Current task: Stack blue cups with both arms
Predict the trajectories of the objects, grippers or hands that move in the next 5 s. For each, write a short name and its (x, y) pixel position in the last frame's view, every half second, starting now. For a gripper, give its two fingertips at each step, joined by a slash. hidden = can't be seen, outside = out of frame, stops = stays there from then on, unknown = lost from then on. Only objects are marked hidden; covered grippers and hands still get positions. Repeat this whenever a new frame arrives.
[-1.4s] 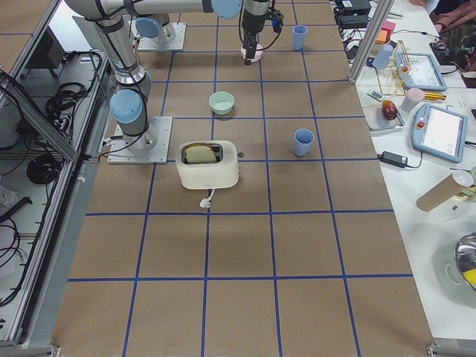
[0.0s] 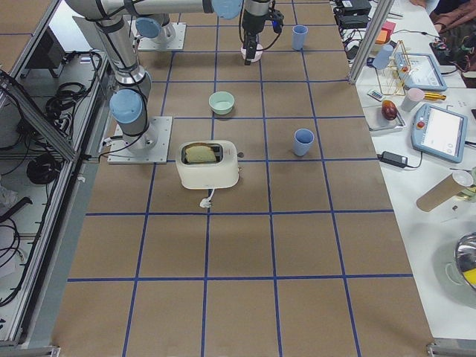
blue cup: (299, 37) (299, 37) (299, 37) (299, 37) hidden hidden hidden (295, 40) (283, 55) (275, 61) (267, 67)
right gripper: (248, 65)/(248, 59) (255, 72)/(256, 66) (263, 80)/(264, 73) (272, 88)/(273, 81) (294, 105)/(294, 98) (300, 121)/(299, 114) (306, 137)/(305, 129) (311, 152)/(309, 144) (309, 153)/(307, 145) (305, 150)/(304, 144) (302, 148)/(302, 144)
left gripper: outside outside outside (306, 33)/(305, 27) (304, 38)/(303, 33) (302, 38)/(301, 34) (300, 38)/(299, 34) (297, 38)/(297, 35) (285, 55)/(285, 52) (279, 60)/(279, 56) (273, 66)/(272, 61)

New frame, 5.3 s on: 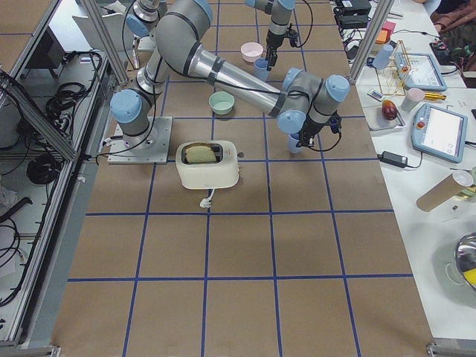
blue cup: (296, 140) (290, 120) (279, 85) (272, 67) (266, 58) (263, 53) (263, 54) (263, 55) (262, 60) stops
right gripper: (300, 147)/(300, 144) (293, 126)/(293, 123) (281, 90)/(281, 87) (273, 71)/(273, 68) (267, 62)/(267, 59) (264, 56)/(264, 53) (264, 57)/(264, 54) (263, 59)/(263, 56) (266, 60)/(265, 56) (269, 60)/(268, 55) (271, 58)/(270, 53)
left gripper: (269, 70)/(268, 65) (275, 35)/(275, 29) outside outside outside outside outside outside outside outside outside

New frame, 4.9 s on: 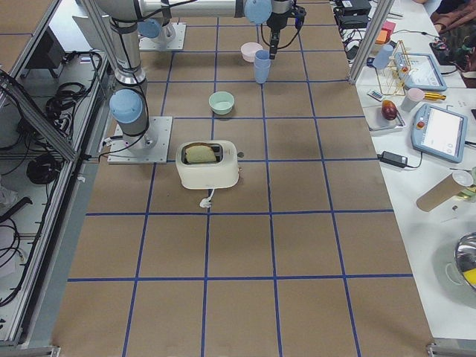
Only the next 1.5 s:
right gripper: (272, 59)/(271, 54) (263, 57)/(263, 51) (256, 56)/(256, 50) (251, 56)/(252, 50)

